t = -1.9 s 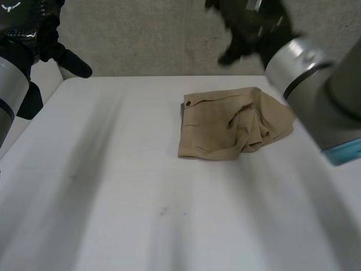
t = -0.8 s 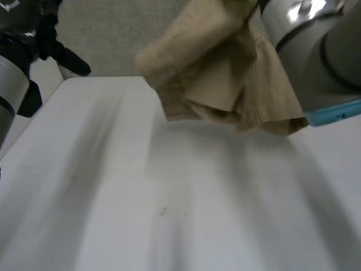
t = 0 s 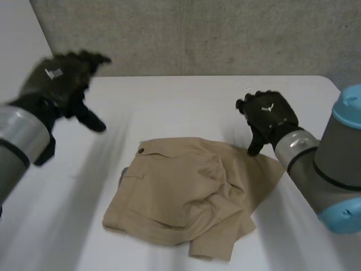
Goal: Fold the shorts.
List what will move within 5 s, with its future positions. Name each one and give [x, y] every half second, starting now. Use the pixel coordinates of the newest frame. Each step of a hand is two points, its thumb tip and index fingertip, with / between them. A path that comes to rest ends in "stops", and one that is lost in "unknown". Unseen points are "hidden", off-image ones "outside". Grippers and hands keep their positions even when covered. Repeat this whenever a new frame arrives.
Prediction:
khaki shorts: [190, 192] [190, 192] [191, 192] [92, 145] [56, 69] [156, 186] [156, 186] [156, 186] [155, 181] [174, 183] [175, 177]
left robot hand: [103, 128]/[109, 60] [117, 219]/[138, 167] [122, 229]/[140, 193] [31, 48]/[37, 39] [153, 44]/[167, 19] [188, 161]/[212, 108] [122, 212]/[133, 162] [116, 244]/[128, 193] [112, 202]/[121, 171] [125, 233]/[142, 188] [125, 213]/[142, 167]
right robot hand: [252, 152]/[238, 106] [250, 169]/[234, 122] [250, 174]/[234, 127] [253, 168]/[238, 120] [280, 151]/[272, 102] [289, 152]/[279, 106] [261, 194]/[232, 162] [255, 186]/[231, 161] [250, 164]/[234, 145] [276, 158]/[264, 137] [269, 157]/[259, 136]

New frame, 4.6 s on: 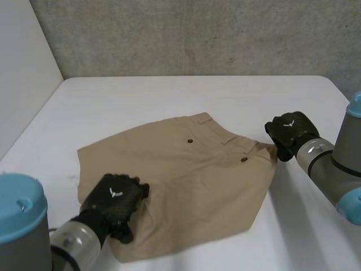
khaki shorts: [178, 183] [174, 176] [170, 168] [166, 161] [166, 160] [167, 157] [168, 153] [144, 107] [180, 85] [189, 172] [189, 180]
left robot hand: [128, 239]/[147, 191] [125, 207]/[140, 161] [121, 174]/[134, 130] [118, 142]/[128, 100] [128, 214]/[137, 172] [136, 206]/[140, 172] [133, 179]/[135, 156] [92, 63]/[97, 45] outside [132, 94]/[136, 79] [138, 87]/[143, 36]
right robot hand: [281, 157]/[270, 136] [266, 157]/[256, 135] [250, 157]/[241, 135] [235, 157]/[227, 134] [232, 151]/[226, 130] [233, 153]/[226, 133] [233, 154]/[227, 134] [255, 93]/[245, 71] outside [252, 108]/[245, 91] [253, 105]/[242, 59]

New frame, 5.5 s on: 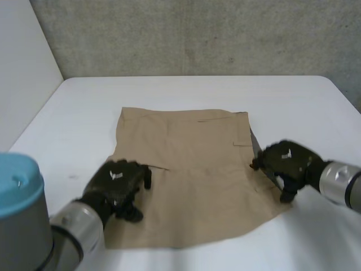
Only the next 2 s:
khaki shorts: [189, 180] [188, 173] [188, 167] [186, 161] [186, 157]
left robot hand: [139, 217]/[148, 186] [133, 227]/[142, 192] [129, 230]/[137, 194] [128, 204]/[136, 179] [124, 191]/[132, 172]
right robot hand: [285, 199]/[253, 166] [282, 202]/[256, 178] [277, 201]/[257, 184] [266, 188]/[250, 172] [262, 187]/[248, 170]

